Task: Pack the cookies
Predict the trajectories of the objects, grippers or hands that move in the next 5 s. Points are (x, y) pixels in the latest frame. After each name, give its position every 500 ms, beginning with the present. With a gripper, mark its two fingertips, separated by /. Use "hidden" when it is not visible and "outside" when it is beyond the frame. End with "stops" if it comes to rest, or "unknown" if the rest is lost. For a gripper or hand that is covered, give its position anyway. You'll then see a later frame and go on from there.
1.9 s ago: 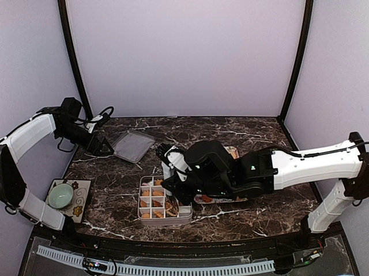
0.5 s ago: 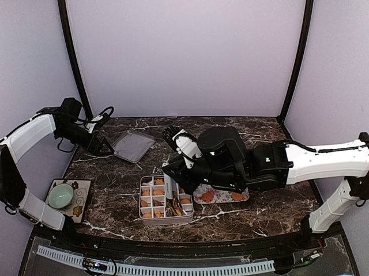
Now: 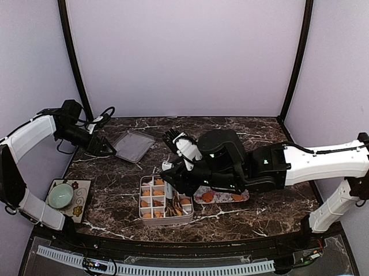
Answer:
white tongs with slotted tips: (170, 190) (170, 190) (170, 190) (170, 188) (173, 187) (184, 187) (191, 186) (191, 186) (193, 187) (203, 188) (217, 192)
robot's left gripper: (106, 148)/(116, 153) (121, 157)/(125, 160) (124, 158)/(127, 162) (123, 161)/(126, 165) stops
robot's right gripper: (161, 175)/(172, 164) (178, 169)/(188, 158) (176, 189)/(182, 179) (171, 188)/(176, 180) (178, 186)/(183, 177) (184, 181)/(189, 174) (190, 174)/(199, 168) (206, 178)/(213, 174) (198, 176)/(204, 175) (194, 176)/(199, 175) (204, 159)/(214, 159)

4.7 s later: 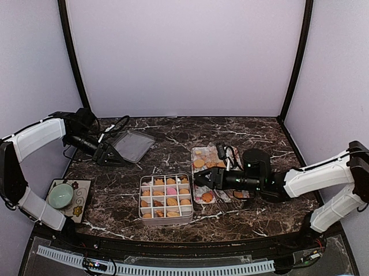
white tongs with slotted tips: (216, 192) (217, 192) (220, 194) (220, 194) (213, 171) (179, 140) (152, 127) (145, 121) (141, 121) (144, 131) (145, 136)
robot's left gripper: (123, 161)/(125, 165) (123, 161)/(125, 165) (120, 159)/(124, 165) (113, 152)/(122, 160) (116, 146)/(123, 153) (135, 141)/(133, 144) (139, 143)/(131, 144) (135, 142)/(132, 142) (133, 142)/(133, 143) (135, 156)/(135, 156) (134, 160)/(134, 161)
robot's right gripper: (195, 175)/(202, 175) (212, 165)/(221, 163) (220, 189)/(228, 185) (222, 193)/(224, 192) (223, 172)/(223, 172) (172, 127)/(173, 127) (153, 117)/(154, 117) (146, 111)/(146, 111) (150, 117)/(162, 116) (148, 121)/(154, 118) (149, 127)/(154, 125)

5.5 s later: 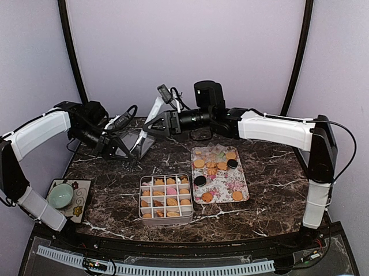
white tongs with slotted tips: (144, 136) (145, 133) (146, 132) (146, 131) (146, 131) (146, 134) (160, 134) (194, 136) (222, 147) (217, 147) (215, 151)
robot's left gripper: (133, 159)/(132, 160) (133, 159)/(133, 159) (133, 158)/(133, 158) (133, 157)/(133, 157) (133, 158)/(133, 158) (132, 160)/(132, 160) (135, 156)/(132, 161) (127, 148)/(130, 156) (122, 145)/(126, 152) stops
robot's right gripper: (145, 129)/(150, 127) (158, 130)/(167, 128) (151, 133)/(156, 131) (151, 133)/(154, 129) (143, 122)/(147, 120) (147, 125)/(150, 123) (152, 127)/(155, 126) (198, 129)/(203, 127) (218, 144)/(224, 141) (211, 144)/(219, 142) (211, 147)/(221, 145)

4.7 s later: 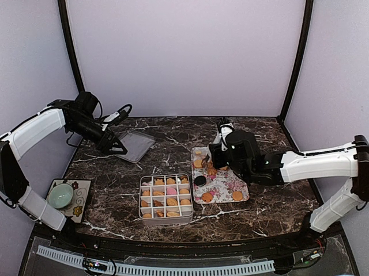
white tongs with slotted tips: (214, 147) (216, 153) (216, 155) (215, 151) (198, 164) (185, 184) (185, 191) (186, 189) (180, 182) (177, 182) (182, 185)
orange leaf-shaped cookie: (212, 171) (212, 171) (211, 171) (210, 168) (195, 181) (182, 202) (183, 209) stops
robot's right gripper: (210, 146)/(219, 143) (213, 150)/(223, 148) (211, 152)/(221, 150) (212, 150)/(220, 148) (194, 155)/(202, 151) (178, 185)/(186, 179) (179, 188)/(189, 181) (179, 187)/(190, 179) (171, 175)/(180, 169) (166, 175)/(173, 171) (179, 179)/(185, 175)

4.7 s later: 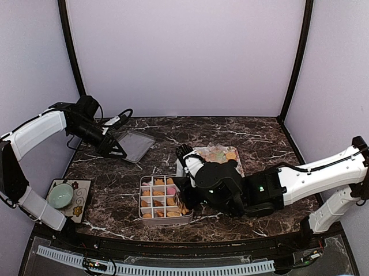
white tongs with slotted tips: (180, 185) (183, 185) (185, 185) (180, 185) (170, 186) (171, 185) (177, 186) (182, 187) (188, 175) (201, 167) (217, 169)
robot's right gripper: (174, 179)/(181, 175) (182, 179)/(188, 176) (181, 179)/(187, 176) (175, 173)/(181, 169) (162, 181)/(170, 175) (163, 178)/(170, 173) (174, 181)/(180, 176) (176, 181)/(182, 177) (182, 172)/(188, 168) (187, 170)/(194, 166) (234, 147)/(241, 147)

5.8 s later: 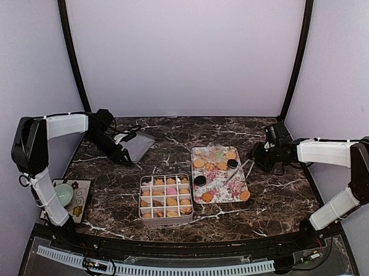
square tin lid: (133, 146) (133, 146) (133, 146) (133, 146) (138, 145) (144, 150) (150, 166) (153, 171) (154, 166) (158, 154) (156, 140)
robot's left gripper: (125, 161)/(131, 165) (131, 157)/(136, 160) (139, 156)/(142, 157) (142, 157)/(143, 158) (137, 152)/(137, 153) (133, 161)/(133, 161) (131, 175)/(131, 176) (134, 182)/(133, 182) (134, 179)/(133, 180) (133, 149)/(131, 165) (105, 111)/(115, 120)
robot's right gripper: (246, 156)/(255, 164) (248, 148)/(256, 158) (235, 149)/(246, 157) (222, 143)/(236, 148) (213, 139)/(227, 138) (191, 158)/(198, 134) (180, 182)/(178, 154) (172, 179)/(169, 161) (170, 171)/(169, 164) (172, 165)/(172, 162) (174, 155)/(175, 152)

